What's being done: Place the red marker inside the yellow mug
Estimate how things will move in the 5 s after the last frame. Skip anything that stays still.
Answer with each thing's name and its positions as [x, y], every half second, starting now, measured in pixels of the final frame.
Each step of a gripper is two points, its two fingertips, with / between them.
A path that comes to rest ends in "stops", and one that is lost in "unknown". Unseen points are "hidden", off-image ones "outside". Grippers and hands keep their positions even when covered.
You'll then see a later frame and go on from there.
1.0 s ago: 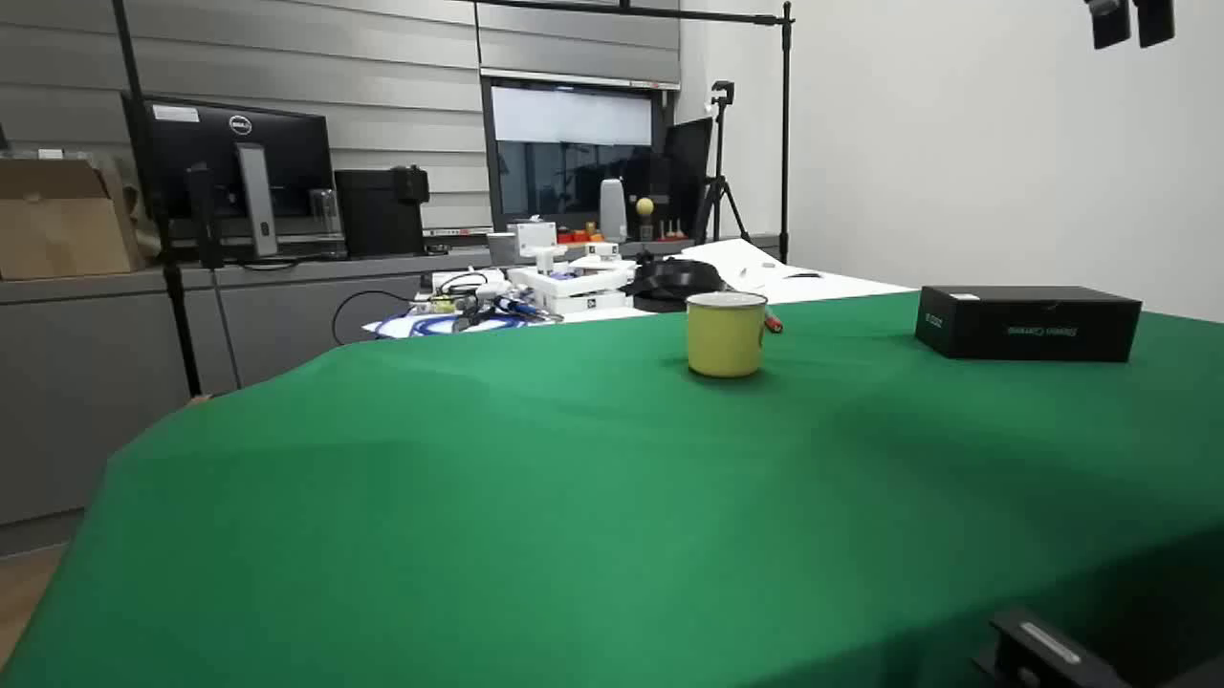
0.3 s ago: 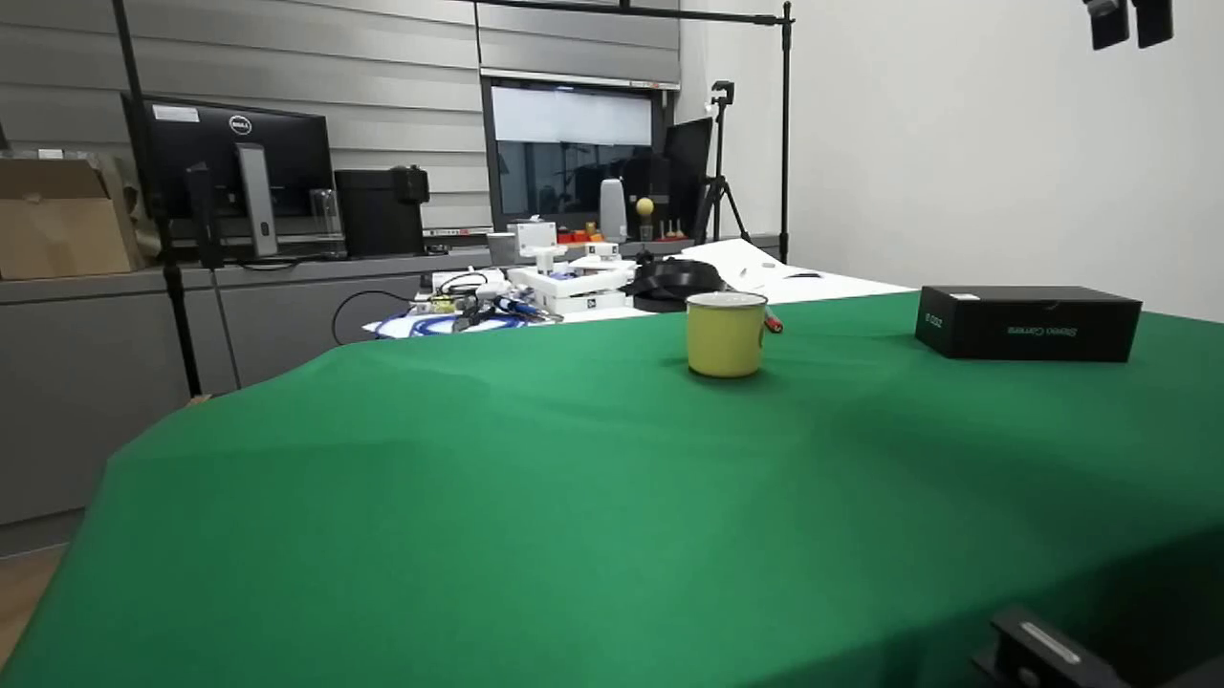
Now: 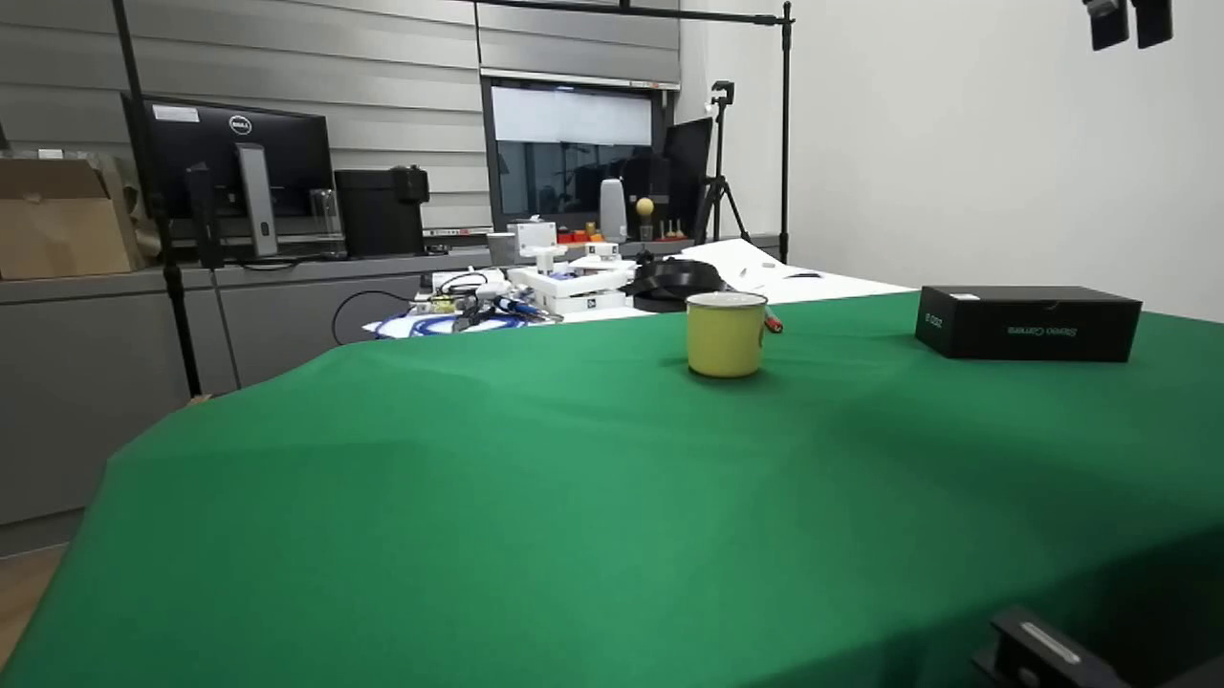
gripper: [1149, 44]/[1109, 46] [1087, 72]/[1043, 79] [996, 121]/[947, 127] [903, 156]/[846, 156] [840, 195]/[785, 194] [827, 209]/[774, 208] [827, 209]/[774, 208] [807, 237]/[755, 235] [793, 273]/[742, 271] [791, 295]/[739, 294] [792, 311]/[741, 310]

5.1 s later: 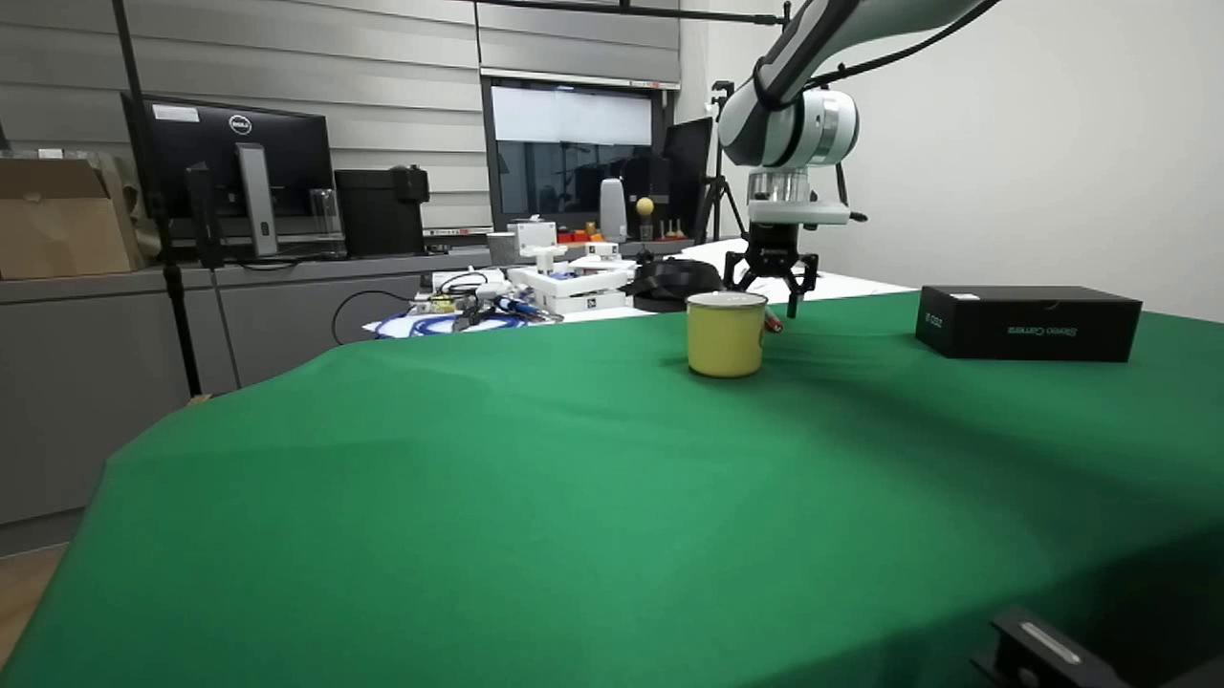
red marker: [765, 319] [770, 319] [777, 307] [779, 290] [777, 273] [771, 258] [754, 245] [741, 229] [742, 229] [743, 261] [744, 293]
gripper: [789, 316]/[743, 315] [779, 323]/[759, 322] [791, 316]/[778, 316] [784, 293]/[770, 294] [785, 278]/[770, 278] [781, 260]/[765, 260] [763, 253]/[747, 252] [745, 237]/[729, 235] [756, 209]/[738, 207] [759, 220]/[741, 218] [760, 256]/[742, 254]

